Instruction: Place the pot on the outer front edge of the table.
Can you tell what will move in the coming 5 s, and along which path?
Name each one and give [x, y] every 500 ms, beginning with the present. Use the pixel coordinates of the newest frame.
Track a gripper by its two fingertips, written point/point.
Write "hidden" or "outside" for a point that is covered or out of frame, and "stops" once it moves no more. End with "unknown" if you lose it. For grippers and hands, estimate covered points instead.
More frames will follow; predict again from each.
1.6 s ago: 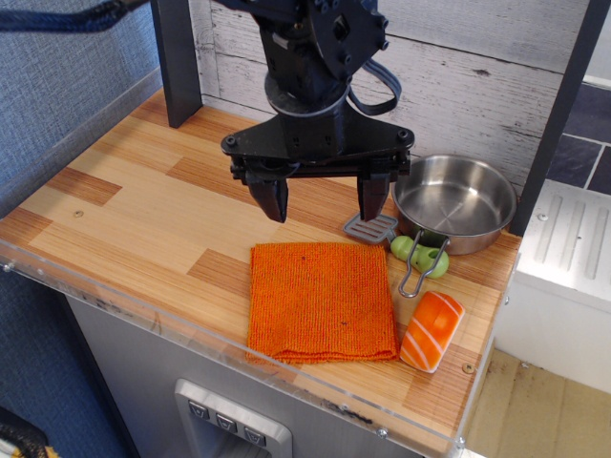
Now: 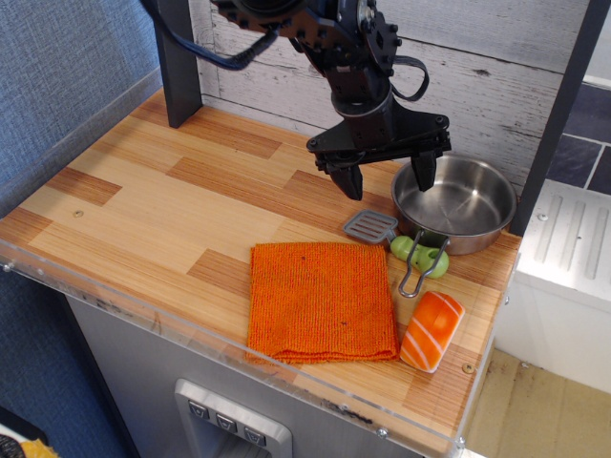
steel pot with wire handle: [453, 207] [453, 204] [454, 202] [455, 205] [460, 230] [434, 204] [349, 170] [262, 140] [209, 152] [168, 171] [126, 191]
gray spatula with green handle: [396, 243] [395, 245] [393, 246] [392, 250] [390, 261] stops
toy salmon sushi: [432, 331] [436, 332] [439, 334] [442, 336] stops
black robot gripper: [356, 198]/[426, 189] [369, 203]/[419, 195] [382, 207]/[411, 202] [393, 215]/[406, 211] [393, 238]/[408, 233] [356, 212]/[375, 209] [272, 185]/[290, 180] [186, 161]/[205, 154] [138, 177]/[157, 168] [100, 198]/[119, 188] [63, 219]/[81, 208]

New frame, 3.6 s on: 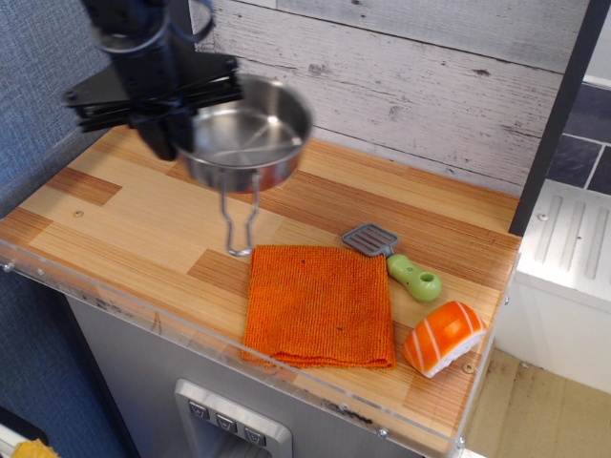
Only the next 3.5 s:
steel pot with wire handle: [243, 136] [201, 156] [160, 175] [118, 195] [109, 209] [105, 214] stops
black robot gripper: [168, 159]/[187, 152] [130, 181]/[149, 172] [93, 202]/[111, 192] [55, 224]/[73, 212] [49, 240]/[68, 228] [44, 251]/[74, 235] [38, 235]/[97, 213] [26, 187]/[104, 167]

